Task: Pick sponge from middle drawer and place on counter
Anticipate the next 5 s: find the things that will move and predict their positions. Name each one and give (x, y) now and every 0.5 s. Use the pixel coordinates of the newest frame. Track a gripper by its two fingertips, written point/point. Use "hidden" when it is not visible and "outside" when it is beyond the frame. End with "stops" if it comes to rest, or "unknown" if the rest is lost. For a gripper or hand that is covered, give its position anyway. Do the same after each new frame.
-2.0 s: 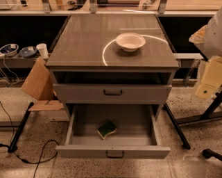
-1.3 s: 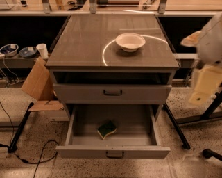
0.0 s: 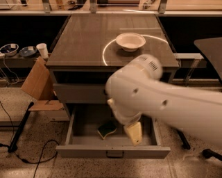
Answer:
robot gripper with yellow fingers: (137, 145)/(108, 102) (131, 149)/(105, 114) (126, 147)/(101, 114) (119, 142)/(96, 113) (113, 134)/(92, 110) (109, 130)/(89, 108) (110, 132)/(90, 111) (109, 132)/(87, 112) (109, 135)/(87, 116) (111, 140)/(88, 120) (111, 143)/(90, 123)

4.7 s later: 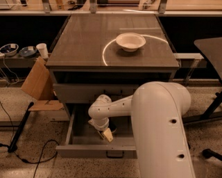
green and yellow sponge: (107, 130) (107, 130) (107, 130) (107, 130) (107, 130) (107, 129) (109, 129) (112, 129) (118, 124) (127, 117) (138, 107)
robot gripper with yellow fingers: (111, 141)/(89, 122) (110, 144)/(91, 124) (110, 143)/(93, 124) (109, 141)/(95, 124) (109, 139)/(99, 126) (107, 136)/(101, 129) (108, 136)/(104, 130) (111, 137)/(106, 131) (118, 133)/(113, 126) (128, 126)/(123, 118) (139, 116)/(134, 108)

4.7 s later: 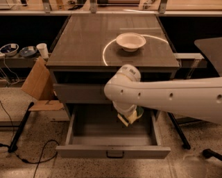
green and yellow sponge: (130, 115) (141, 103) (153, 92) (160, 82) (160, 74) (159, 66) (161, 65) (166, 66) (170, 65) (170, 63) (170, 60)
robot gripper with yellow fingers: (131, 123)/(126, 115) (143, 113)/(137, 104) (154, 102)/(148, 93) (162, 92)/(155, 83) (161, 84)/(155, 75) (161, 76)/(155, 68) (162, 74)/(157, 66) (166, 76)/(161, 68) (170, 76)/(165, 67) (170, 73)/(165, 64) (171, 70)/(166, 62)

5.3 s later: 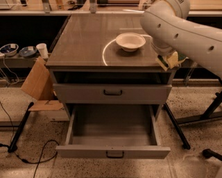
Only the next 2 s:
green and yellow sponge: (171, 58) (169, 54) (166, 53) (163, 52) (161, 51)
robot gripper with yellow fingers: (171, 68)/(166, 60) (170, 64)/(164, 56) (167, 61)/(162, 54) (164, 60)/(159, 53) (162, 59)/(156, 52)

